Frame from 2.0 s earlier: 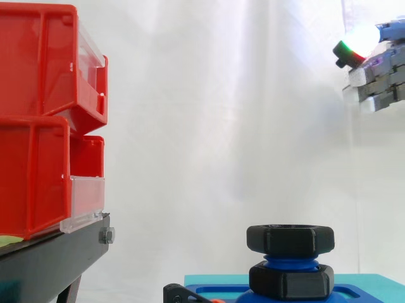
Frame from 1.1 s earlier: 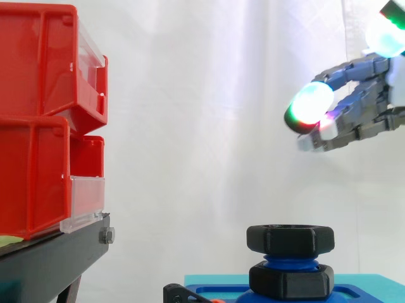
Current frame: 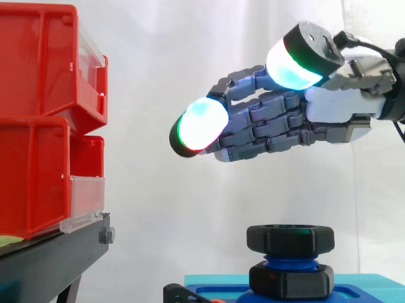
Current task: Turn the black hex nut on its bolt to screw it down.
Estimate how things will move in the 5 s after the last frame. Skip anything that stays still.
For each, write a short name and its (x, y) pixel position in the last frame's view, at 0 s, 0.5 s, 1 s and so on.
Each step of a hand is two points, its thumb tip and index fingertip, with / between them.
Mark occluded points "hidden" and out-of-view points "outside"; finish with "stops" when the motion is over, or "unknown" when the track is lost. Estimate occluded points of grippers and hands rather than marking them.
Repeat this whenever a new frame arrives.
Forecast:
five-fingered robot hand: (271, 63)/(189, 145) (289, 107)/(202, 196) (279, 143)/(212, 226) (273, 167)/(219, 245) (271, 183)/(227, 257) (267, 192)/(232, 266) (261, 173)/(235, 259) (258, 147)/(241, 226) (242, 102)/(220, 188) (231, 72)/(199, 182) (237, 120)/(193, 236)

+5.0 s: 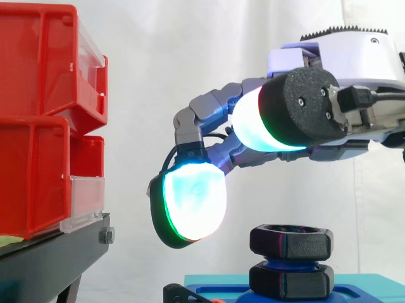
five-fingered robot hand: (237, 120)/(193, 236) (240, 148)/(228, 251) (239, 168)/(235, 251) (246, 171)/(240, 246) (248, 153)/(238, 225) (234, 111)/(195, 198) (242, 122)/(168, 220) (253, 144)/(175, 245) (267, 172)/(204, 270) (271, 189)/(223, 274) (266, 195)/(231, 262)

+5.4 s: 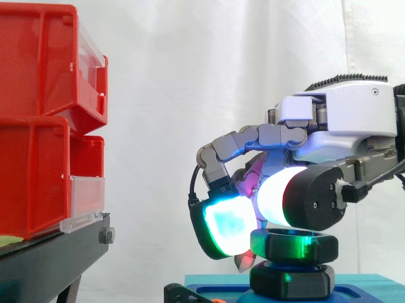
five-fingered robot hand: (261, 199)/(237, 252) (256, 173)/(195, 231) (250, 148)/(153, 209) (257, 156)/(166, 223) (273, 187)/(215, 259) (278, 197)/(232, 269) (276, 190)/(244, 255) (270, 162)/(244, 227) (259, 142)/(226, 220) (254, 143)/(215, 238) (269, 169)/(235, 262)

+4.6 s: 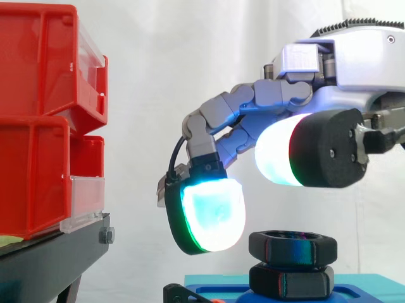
five-fingered robot hand: (259, 151)/(220, 248) (271, 173)/(239, 266) (273, 183)/(246, 264) (271, 167)/(240, 245) (269, 151)/(235, 225) (263, 129)/(221, 203) (256, 112)/(186, 201) (267, 146)/(184, 238) (271, 185)/(216, 256) (274, 199)/(236, 259) (273, 196)/(237, 254)

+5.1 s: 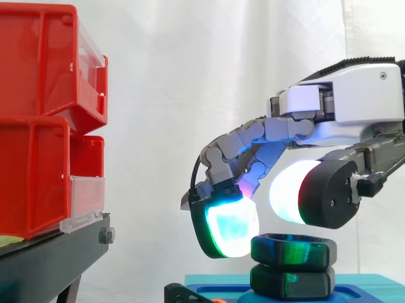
five-fingered robot hand: (273, 195)/(237, 253) (278, 192)/(248, 247) (272, 172)/(228, 230) (257, 142)/(175, 207) (264, 159)/(188, 224) (275, 187)/(218, 251) (284, 211)/(241, 273) (285, 218)/(238, 270) (285, 207)/(244, 258) (277, 165)/(237, 230) (269, 127)/(212, 203)

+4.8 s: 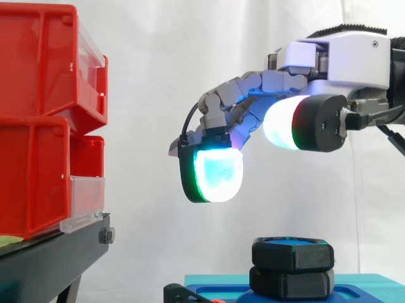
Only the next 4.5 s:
five-fingered robot hand: (267, 124)/(218, 198) (271, 133)/(203, 211) (279, 147)/(196, 228) (301, 181)/(218, 265) (298, 200)/(227, 276) (295, 218)/(237, 286) (287, 218)/(234, 275) (287, 215)/(230, 266) (291, 236)/(226, 264) (295, 243)/(224, 264)

